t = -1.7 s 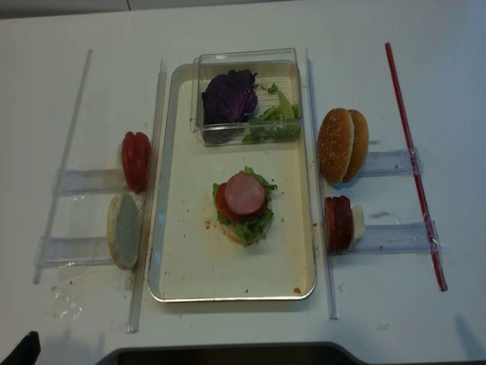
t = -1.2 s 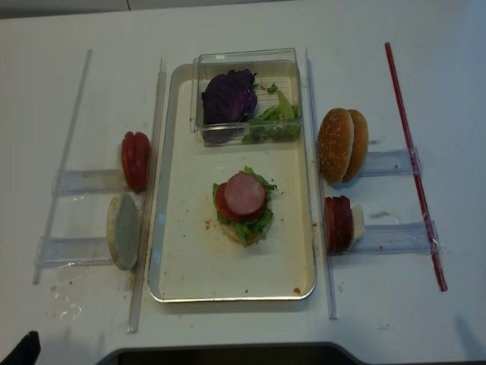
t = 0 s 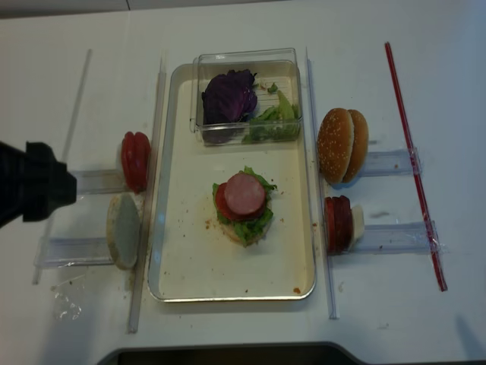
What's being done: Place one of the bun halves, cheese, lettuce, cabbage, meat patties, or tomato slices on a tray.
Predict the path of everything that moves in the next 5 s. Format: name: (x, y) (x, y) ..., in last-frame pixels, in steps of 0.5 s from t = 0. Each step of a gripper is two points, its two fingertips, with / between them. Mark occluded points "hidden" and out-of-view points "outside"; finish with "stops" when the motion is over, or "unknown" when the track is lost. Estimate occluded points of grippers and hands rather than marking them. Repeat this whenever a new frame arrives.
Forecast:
purple cabbage leaf: (226, 100) (226, 100) (226, 100) (226, 100) (226, 100) (226, 100) (227, 100) (228, 99) (230, 96) (234, 92) (239, 84)
robot's left gripper: outside/(41, 200) (13, 175)/(61, 168) (40, 93)/(83, 88) (124, 67)/(164, 67) (212, 67)/(247, 70) (222, 90)/(255, 93) (229, 95)/(251, 97) (234, 93)/(247, 94) (237, 86)/(249, 87) (241, 79)/(253, 80) (238, 68)/(251, 69)

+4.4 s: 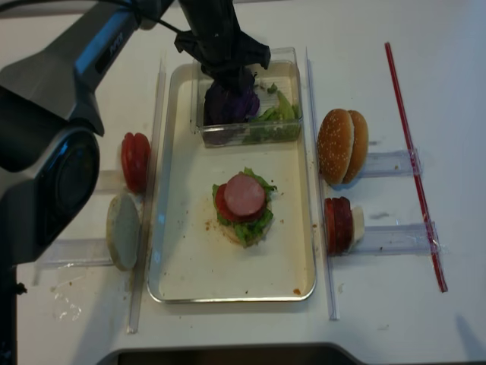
purple cabbage leaf: (233, 94) (238, 85) (240, 78) (241, 72) (241, 68) (234, 85) (232, 138) (238, 182) (240, 197) (243, 200) (244, 200)
robot's left gripper: (241, 80)/(253, 81) (239, 68)/(252, 69) (240, 68)/(245, 68) (243, 63)/(247, 63) (245, 44)/(249, 44) (233, 59)/(237, 59) (242, 105)/(247, 106) (247, 155)/(252, 157) (252, 170)/(256, 171) (255, 176)/(259, 177) (257, 173)/(261, 174)

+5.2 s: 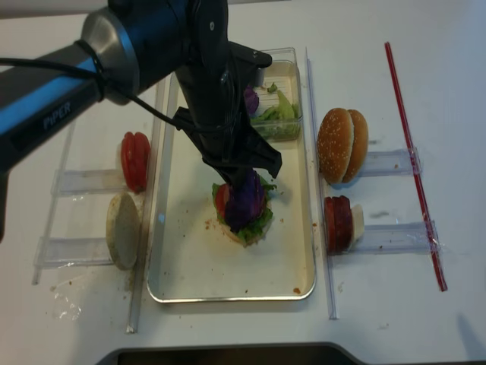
purple cabbage leaf: (245, 200) (246, 198) (248, 196) (250, 195) (257, 193) (259, 196) stops
robot's left gripper: (254, 173)/(259, 174) (246, 169)/(267, 176) (241, 171)/(269, 179) (250, 148)/(278, 156) (250, 149)/(279, 156) (246, 143)/(275, 150) (175, 105)/(206, 108) (30, 116)/(63, 113) (10, 152)/(45, 148) outside/(15, 241) outside/(7, 323)

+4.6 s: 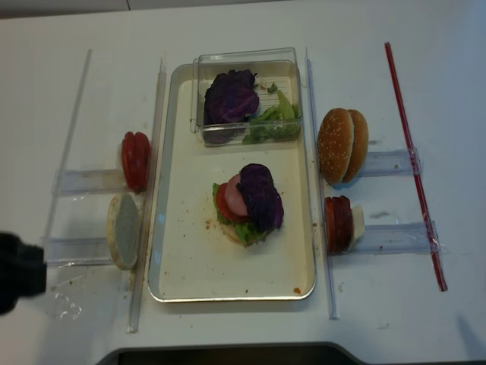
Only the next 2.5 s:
robot's left gripper: outside/(10, 258) outside/(9, 333) outside outside/(6, 340) stops

